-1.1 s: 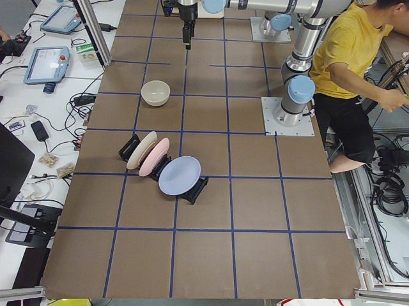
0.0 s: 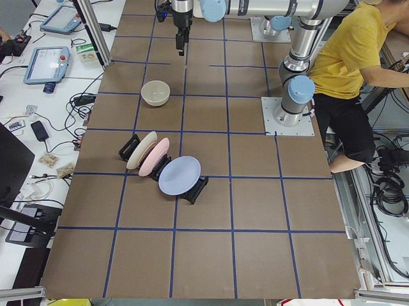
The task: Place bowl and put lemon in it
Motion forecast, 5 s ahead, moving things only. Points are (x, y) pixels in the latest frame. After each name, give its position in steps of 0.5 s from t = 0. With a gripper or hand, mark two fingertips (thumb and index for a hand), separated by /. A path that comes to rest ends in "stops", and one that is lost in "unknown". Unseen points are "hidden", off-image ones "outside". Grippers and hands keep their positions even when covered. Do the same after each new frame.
cream bowl: (155, 93) (155, 93) (155, 93) (155, 93) (155, 93) (155, 92) (162, 83) (175, 66) (183, 59) stops
yellow lemon: hidden hidden (178, 4) (178, 4) (178, 4) (178, 4) hidden hidden hidden hidden (186, 5)
left gripper: (181, 55)/(181, 52) (166, 83)/(166, 79) (152, 109)/(153, 103) (152, 108)/(152, 103) (152, 107)/(152, 103) (151, 106)/(152, 103) (158, 96)/(159, 93) (172, 77)/(172, 74) (179, 69)/(180, 66) (177, 70)/(177, 67) (173, 72)/(174, 67)
right gripper: outside outside outside outside (176, 6)/(177, 1) (177, 7)/(177, 2) outside outside outside outside (185, 8)/(186, 3)

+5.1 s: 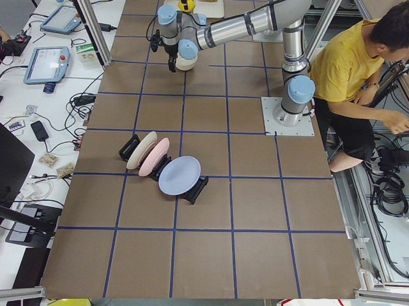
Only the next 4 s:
yellow lemon: (186, 5) hidden hidden (183, 52) (184, 56) (184, 59) stops
green-handled reacher stick: hidden (335, 136) (338, 144) (342, 152) stops
left gripper: (173, 72)/(173, 68) (181, 63)/(181, 58) (184, 56)/(184, 52) (188, 49)/(188, 45) stops
right gripper: (185, 8)/(186, 3) outside outside (183, 56)/(183, 50) (184, 61)/(184, 54) (183, 63)/(184, 56) outside outside outside
hand on the left: (408, 119)/(408, 127) (347, 115)/(343, 122) (351, 105)/(349, 112) (361, 94)/(362, 100) (370, 91)/(372, 97) (367, 92)/(369, 98) (362, 98)/(362, 105) (357, 109)/(353, 118) (352, 119)/(345, 130)
hand on the right: (357, 98)/(355, 105) (341, 126)/(339, 132) (340, 137)/(336, 139) (340, 146)/(335, 143) (341, 147)/(336, 143) (341, 147)/(336, 143) (353, 136)/(350, 134) (375, 114)/(375, 115) (398, 93)/(401, 97)

